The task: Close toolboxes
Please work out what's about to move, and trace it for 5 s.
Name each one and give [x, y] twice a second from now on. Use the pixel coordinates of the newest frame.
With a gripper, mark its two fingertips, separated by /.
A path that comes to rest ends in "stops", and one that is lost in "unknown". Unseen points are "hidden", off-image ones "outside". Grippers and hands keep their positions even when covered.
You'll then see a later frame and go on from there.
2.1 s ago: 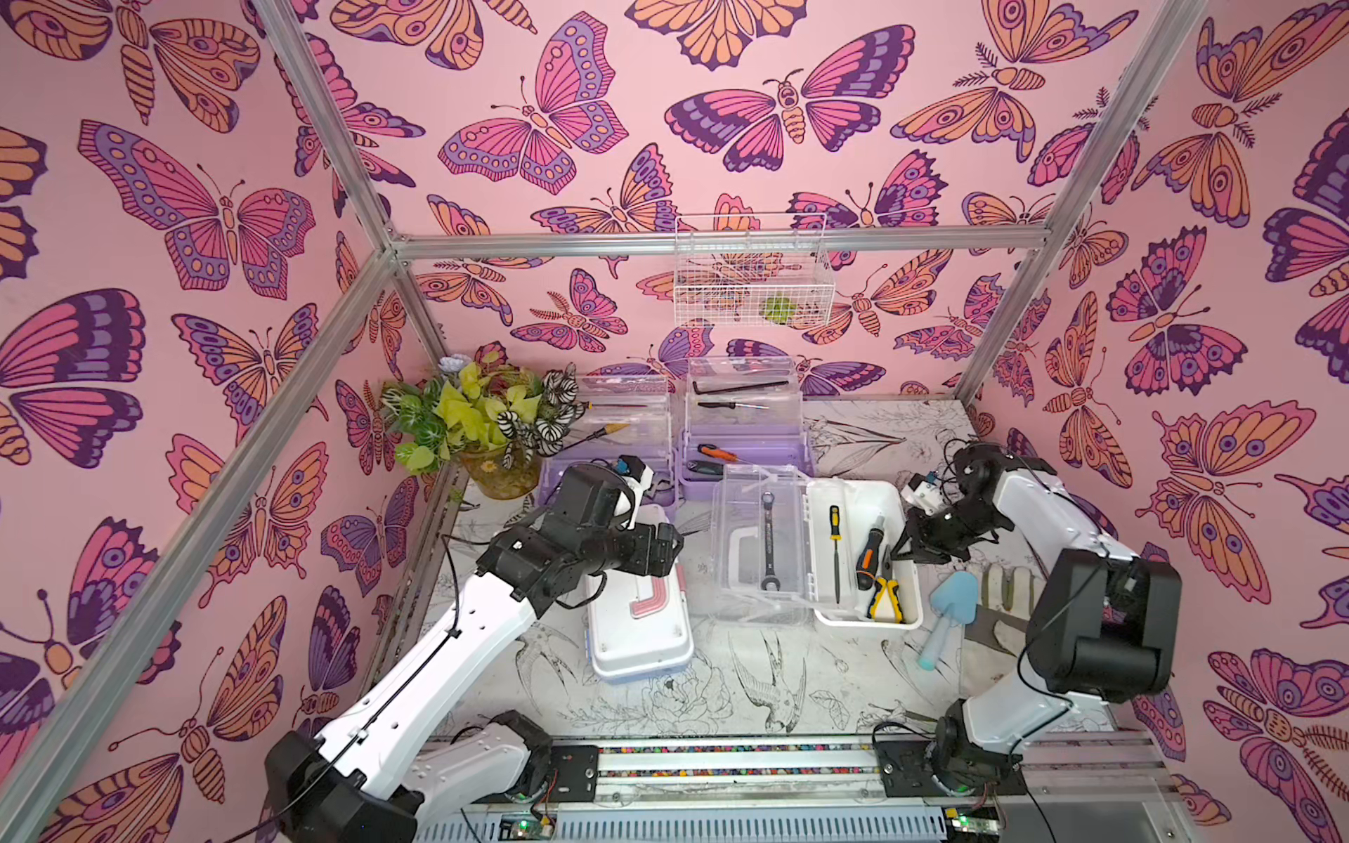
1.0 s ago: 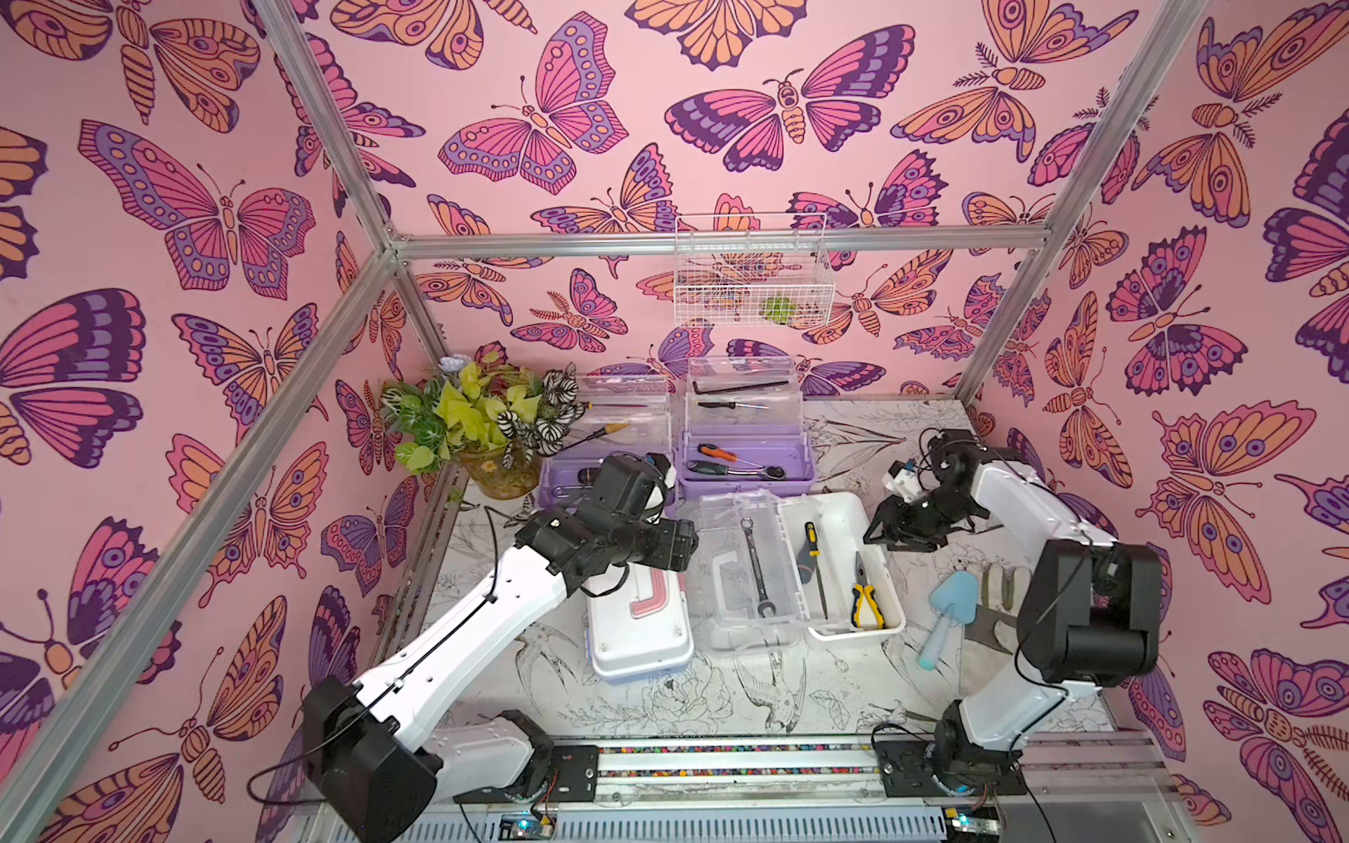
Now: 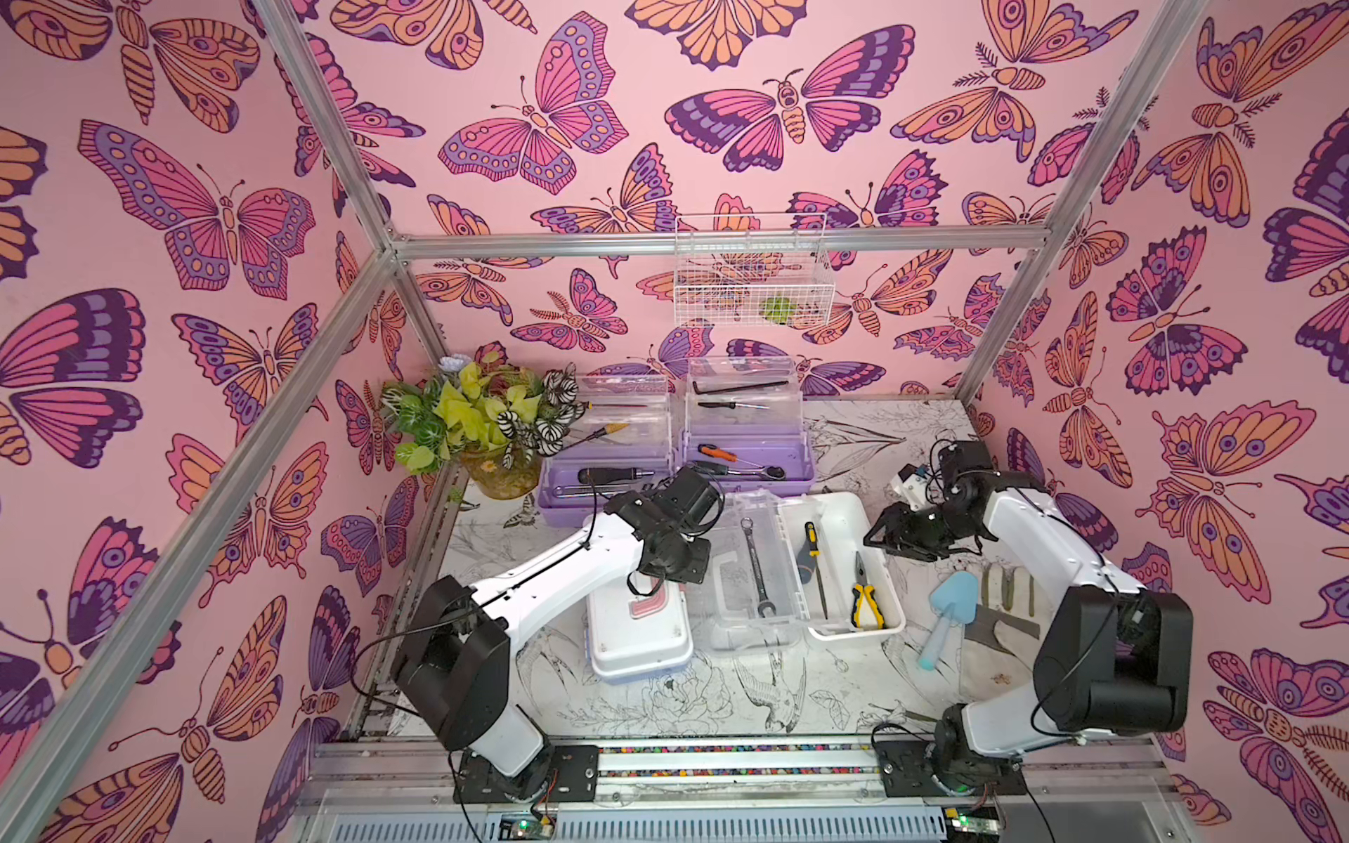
white toolbox with clear lid: [793, 567] [793, 567] [793, 567] [793, 567] [796, 582] [785, 581] [774, 577] [766, 573] [767, 578] stops
white and blue toolbox with pink handle: [637, 596] [615, 599] [593, 602] stops
robot's left gripper: [686, 568]/[687, 568] [639, 571]/[644, 573] [671, 575]/[698, 576] [693, 581]/[705, 581] [700, 576]/[704, 576] [686, 554]/[689, 554] [673, 541]/[676, 542] [688, 522]/[692, 523] [774, 530]/[801, 541] [763, 518]/[817, 541] [735, 535]/[788, 554]
robot's right gripper: [864, 541]/[885, 549] [863, 543]/[884, 552] [864, 541]/[884, 551] [867, 543]/[887, 551] [875, 546]/[887, 551] [872, 557]/[881, 560] [848, 564]/[848, 564] [819, 544]/[820, 545] [803, 539]/[804, 540] [805, 542]/[809, 543] [846, 540]/[860, 545]

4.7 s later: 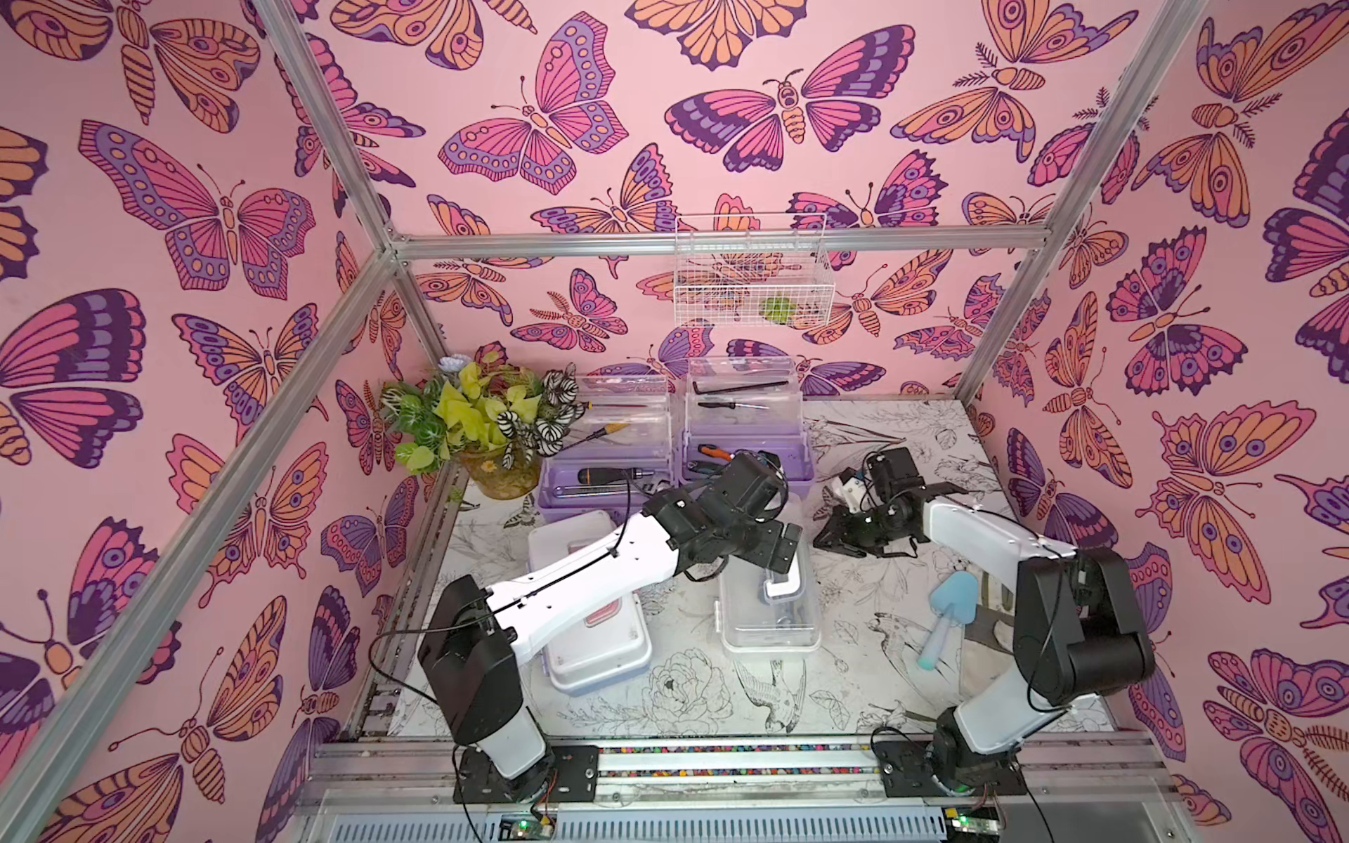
white toolbox with clear lid: [767, 584] [767, 584] [767, 584] [747, 579] [721, 573] [706, 569] stops
robot's left gripper: [742, 525]/[797, 546] [735, 531]/[789, 550] [723, 537]/[775, 558] [700, 544]/[745, 555] [670, 535]/[709, 535] [668, 533]/[706, 532] [669, 533]/[706, 532] [668, 532]/[707, 531] [667, 546]/[715, 544] [666, 545]/[713, 544] [684, 537]/[724, 532]
robot's right gripper: [814, 543]/[820, 545] [848, 551]/[861, 557] [850, 563]/[864, 569] [840, 575]/[853, 581] [787, 596]/[794, 598] [764, 591]/[770, 594] [755, 589]/[761, 592] [752, 583]/[757, 586] [758, 587]/[759, 587] [762, 587]/[765, 588] [781, 584]/[787, 586]

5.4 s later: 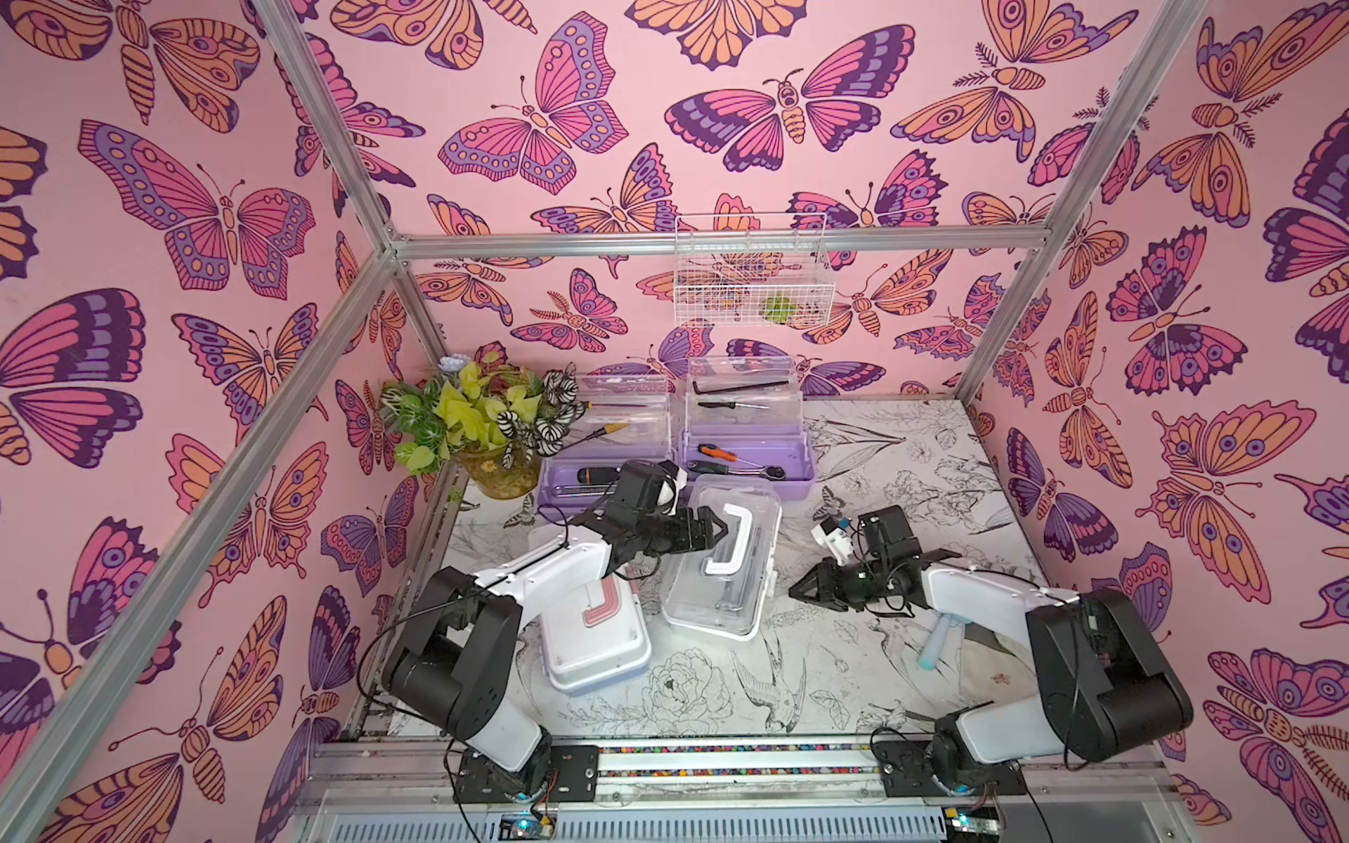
robot's right gripper: [790, 593]/[796, 595] [783, 583]/[789, 587] [767, 582]/[772, 585] [763, 576]/[765, 578] [772, 576]/[775, 577] [776, 577]/[780, 580] [772, 573]/[778, 575] [767, 571]/[774, 573] stops

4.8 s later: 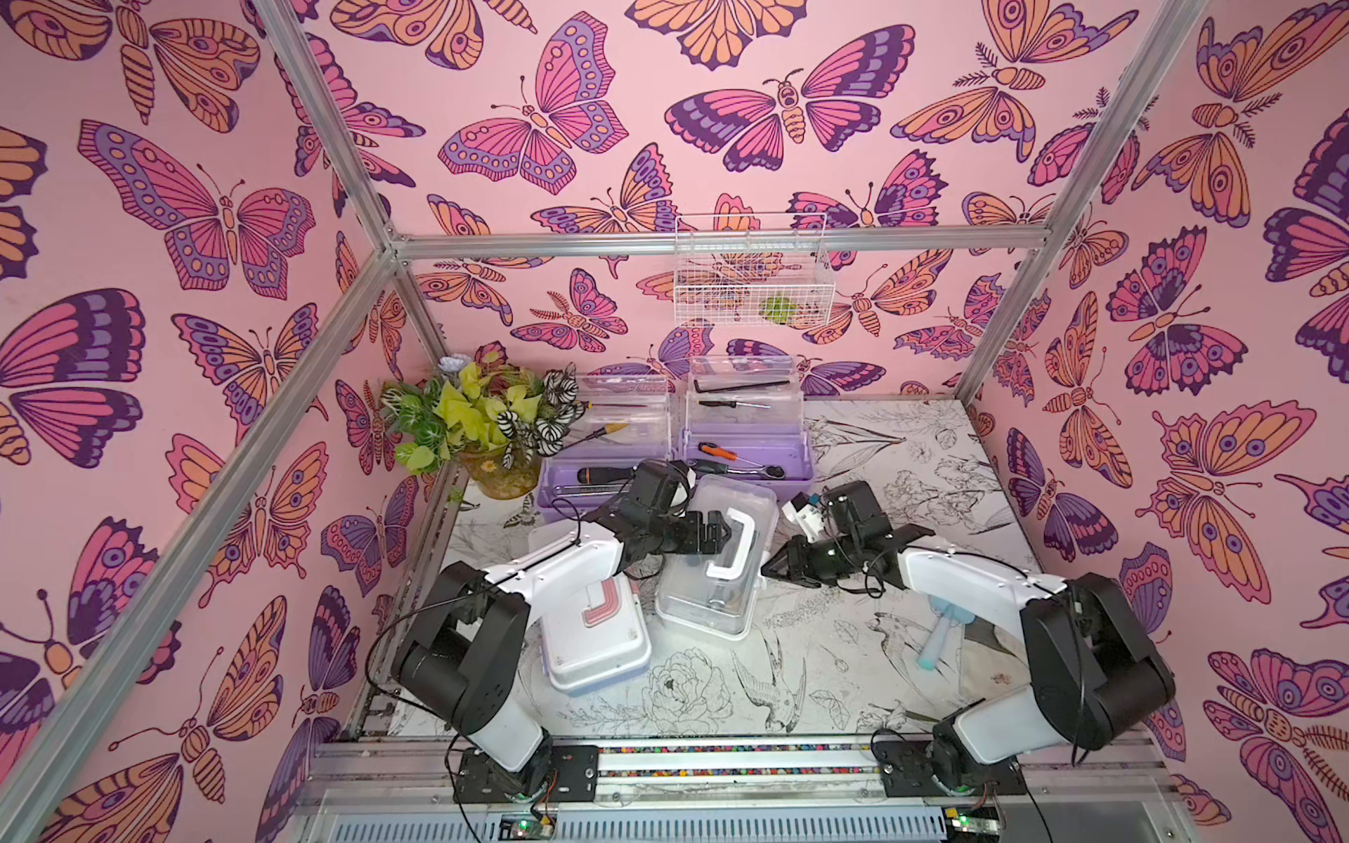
white toolbox with clear lid: [715, 558] [710, 555] [707, 556] [716, 564] [724, 569] [721, 569] [767, 569] [873, 542] [901, 471] [938, 446] [953, 443]
robot's left gripper: [686, 536]/[731, 535] [685, 529]/[730, 528] [682, 526]/[726, 524] [686, 547]/[733, 542] [659, 490]/[712, 502] [616, 512]/[668, 524] [599, 517]/[651, 525] stops
robot's right gripper: [761, 571]/[768, 574] [754, 575]/[759, 577] [742, 582]/[746, 585] [766, 555]/[782, 559] [758, 564]/[784, 565] [742, 558]/[767, 559] [789, 554]/[811, 554] [895, 531]/[917, 535] [923, 453]/[943, 454] [962, 425]/[982, 422] [974, 423]/[1013, 418]

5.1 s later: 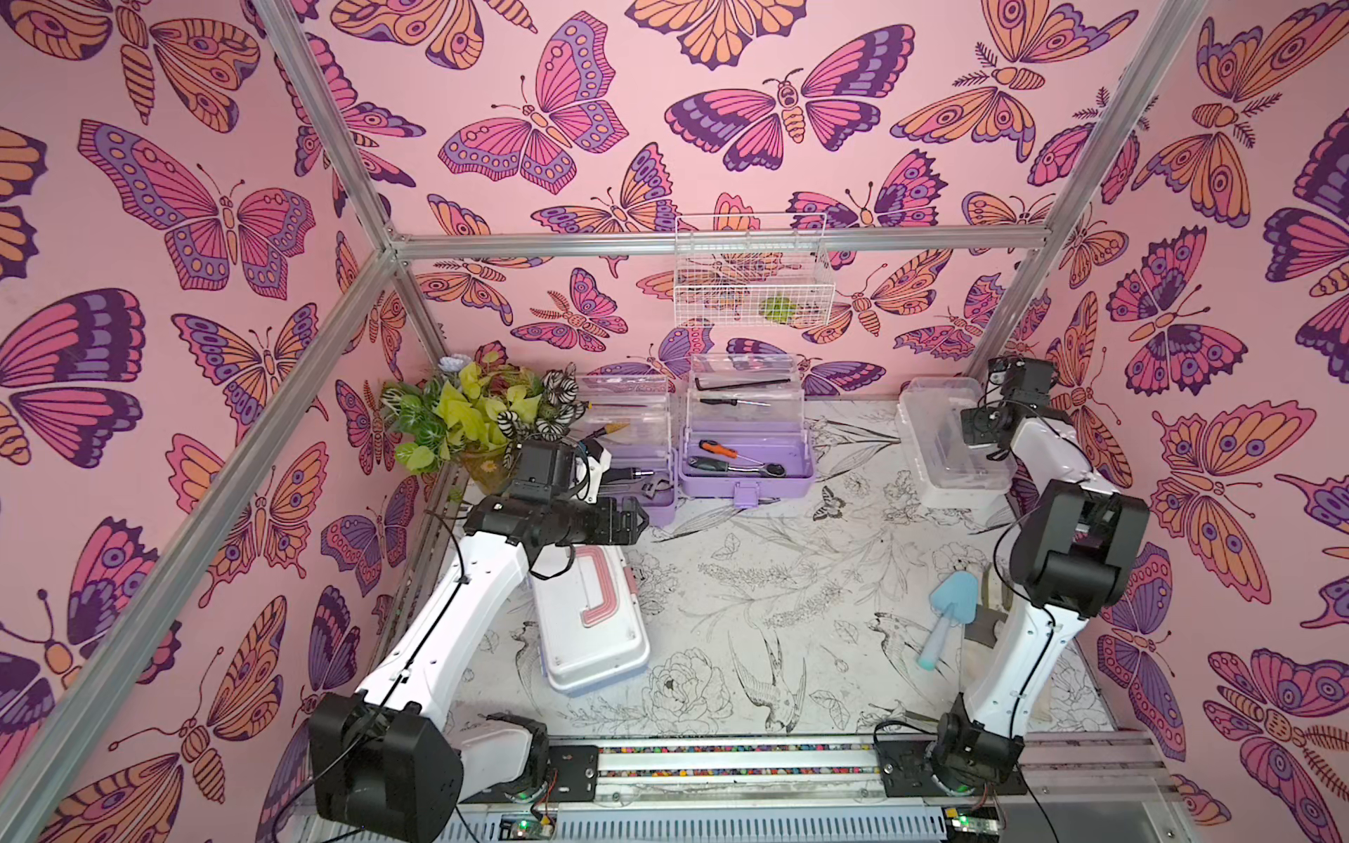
white and blue toolbox with pink handle: [586, 603] [586, 603] [586, 603] [586, 603] [599, 601] [666, 590] [786, 561] [879, 569] [870, 546] [856, 523] [856, 523]
robot's left gripper: [599, 520]/[647, 520] [592, 517]/[642, 516] [570, 513]/[622, 510] [532, 510]/[586, 500] stops
robot's right gripper: [973, 427]/[1023, 420] [946, 451]/[1001, 449] [779, 511]/[822, 502] [611, 594]/[649, 572] [606, 589]/[632, 576] [691, 575]/[718, 566] [815, 555]/[843, 555] [904, 572]/[931, 582] [897, 524]/[925, 525] [872, 487]/[902, 487] [873, 517]/[902, 524]

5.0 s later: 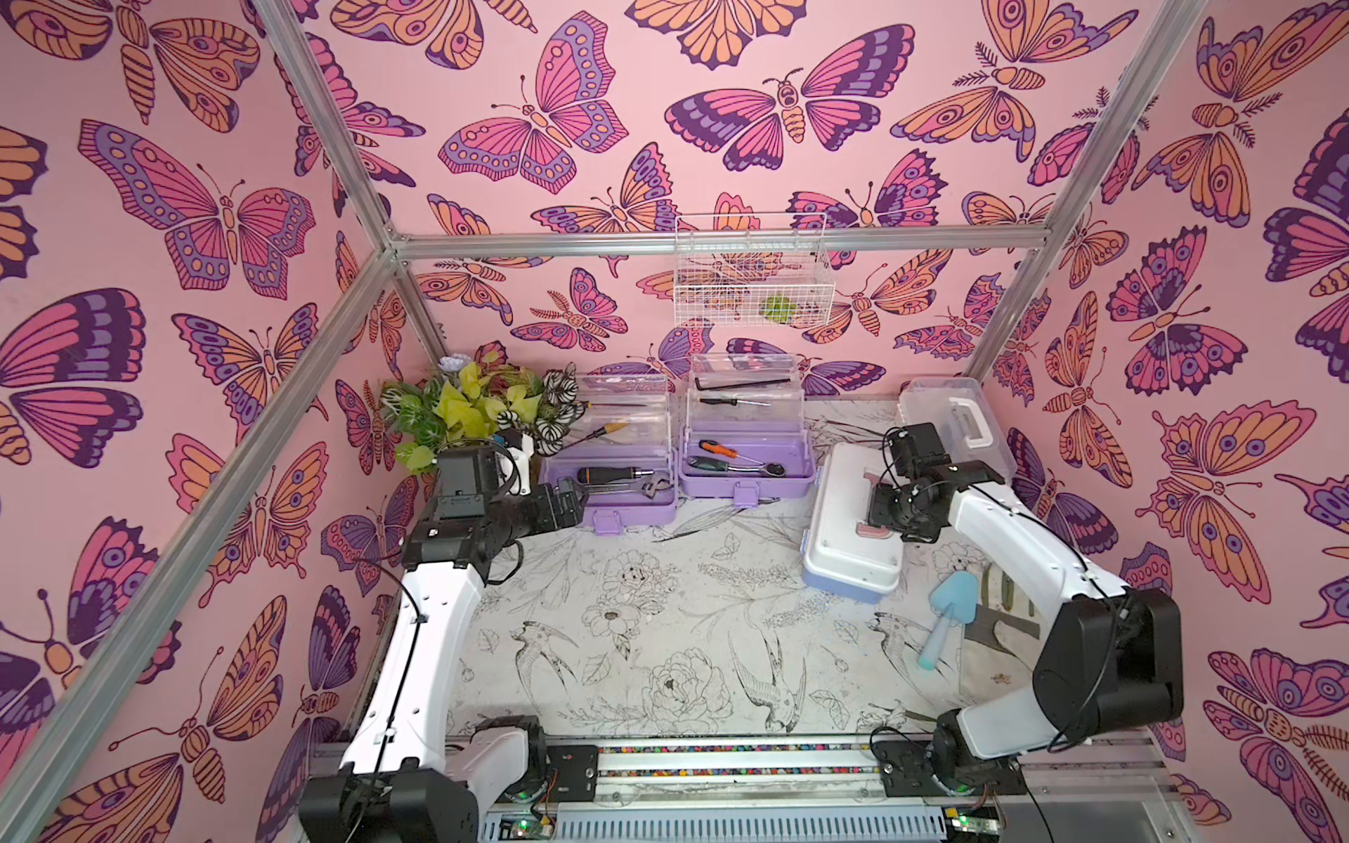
white and blue toolbox with pink handle: [856, 523] [860, 512] [874, 471] [880, 453] stops
purple toolbox with clear lid: [746, 432] [746, 432] [746, 432] [746, 432] [746, 432] [746, 432] [746, 432] [750, 447] [755, 521] [757, 533] [757, 533]
robot's left gripper: [536, 504]/[586, 493] [539, 502]/[589, 491] [540, 502]/[589, 491] [539, 505]/[588, 492] [540, 507]/[589, 495] [541, 507]/[589, 495] [551, 506]/[599, 497] [558, 507]/[606, 500] [566, 509]/[615, 505] [632, 565]/[682, 571] [671, 576]/[718, 586]
robot's right gripper: [873, 517]/[902, 524] [882, 498]/[902, 501] [892, 450]/[911, 448] [894, 431]/[924, 428] [857, 428]/[895, 424] [747, 457]/[773, 445] [726, 479]/[747, 471] [726, 511]/[742, 499] [731, 603]/[745, 589] [774, 560]/[801, 555] [801, 497]/[833, 502]

